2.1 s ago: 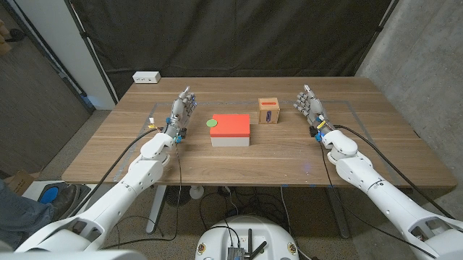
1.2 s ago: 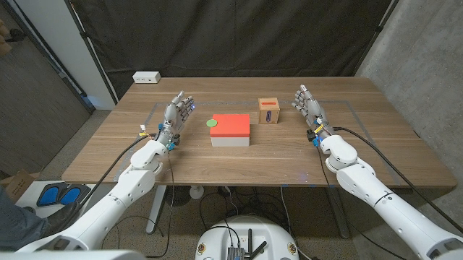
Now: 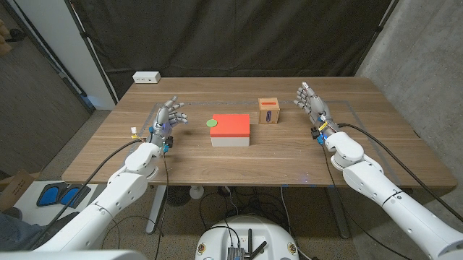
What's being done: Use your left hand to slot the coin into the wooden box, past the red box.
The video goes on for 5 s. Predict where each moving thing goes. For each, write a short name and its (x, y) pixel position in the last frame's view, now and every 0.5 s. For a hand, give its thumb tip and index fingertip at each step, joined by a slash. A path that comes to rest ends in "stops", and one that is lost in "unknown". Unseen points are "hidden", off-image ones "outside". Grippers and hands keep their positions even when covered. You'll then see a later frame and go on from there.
left robot hand: (176, 97)/(184, 104) (173, 100)/(182, 107) (178, 109)/(183, 113) (183, 116)/(185, 118) (182, 118)/(183, 121) (181, 119)/(183, 123) (182, 120)/(184, 125) (187, 121)/(189, 126) (192, 121)/(195, 126) (200, 121)/(203, 126) (205, 121)/(209, 126)
right robot hand: (303, 83)/(299, 89) (302, 84)/(299, 90) (301, 88)/(299, 94) (301, 92)/(299, 99) (300, 94)/(298, 101) (298, 95)/(297, 101) (297, 97)/(297, 102) (298, 98)/(297, 105) (299, 100)/(297, 107) (302, 100)/(300, 106) (305, 100)/(302, 107)

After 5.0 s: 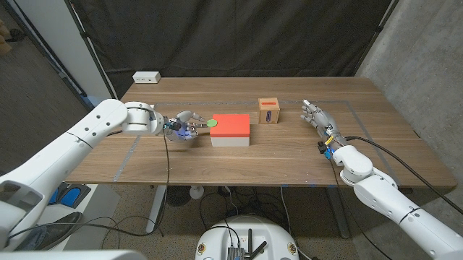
right robot hand: (305, 100)/(302, 107) (306, 102)/(304, 109) (307, 103)/(304, 110) (307, 104)/(304, 111) (307, 105)/(304, 112) (308, 105)/(305, 112) (309, 105)/(305, 112) (310, 105)/(306, 113) stops

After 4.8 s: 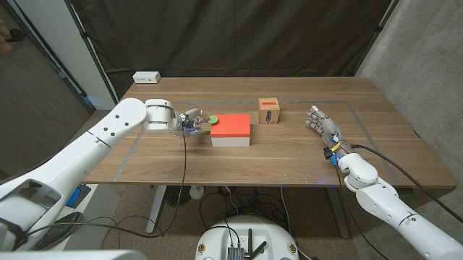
green coin: (213, 119) (210, 115) (206, 106) (209, 97) (212, 88) (219, 81) (228, 76) (238, 74) (247, 74) (254, 77) (259, 81)
left robot hand: (209, 118)/(211, 121) (207, 114)/(208, 116) (203, 106)/(203, 107) (205, 96)/(206, 97) (207, 86)/(208, 86) (214, 78)/(215, 79) (224, 73)/(225, 73) (235, 71)/(236, 71) (246, 71)/(246, 70) (254, 74)/(253, 73) (261, 78)/(259, 77)
right robot hand: (313, 106)/(308, 113) (315, 105)/(310, 113) (315, 103)/(310, 110) (315, 104)/(309, 110) (315, 104)/(309, 111) (316, 106)/(310, 112) (318, 107)/(311, 113) (319, 108)/(313, 114) (321, 109)/(314, 114) (323, 109)/(316, 115) (325, 110)/(317, 116)

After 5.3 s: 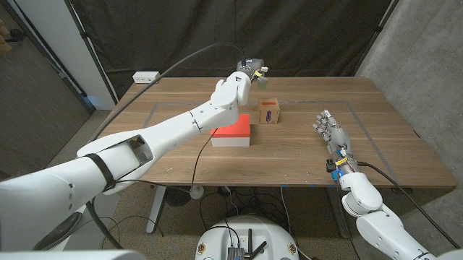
green coin: (262, 83) (264, 88) (264, 92) (265, 96) (266, 96) (267, 97) (268, 98) (268, 99) stops
left robot hand: (263, 80)/(262, 79) (265, 86)/(264, 84) (266, 90)/(264, 88) (267, 92)/(265, 91) (268, 93)/(266, 92) (269, 94)/(267, 93) (270, 96)/(268, 94) (271, 97)/(268, 95) (271, 98)/(268, 96) stops

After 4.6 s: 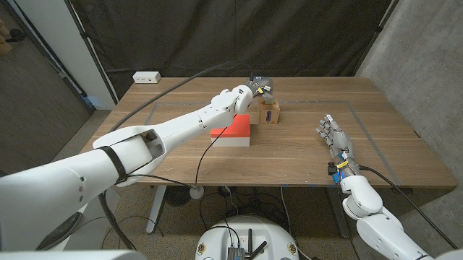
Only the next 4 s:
left robot hand: (271, 100)/(268, 97) (271, 101)/(268, 99) (271, 101)/(268, 99) (271, 100)/(268, 97) (269, 96)/(266, 92) (263, 91)/(259, 86) (250, 92)/(245, 86) (236, 97)/(229, 89) (227, 100)/(219, 91)
right robot hand: (328, 115)/(321, 121) (328, 115)/(321, 121) (327, 116)/(320, 121) (326, 115)/(319, 121) (325, 114)/(319, 119) (322, 110)/(316, 117) (315, 108)/(310, 114) (307, 105)/(302, 111) (302, 104)/(298, 109)

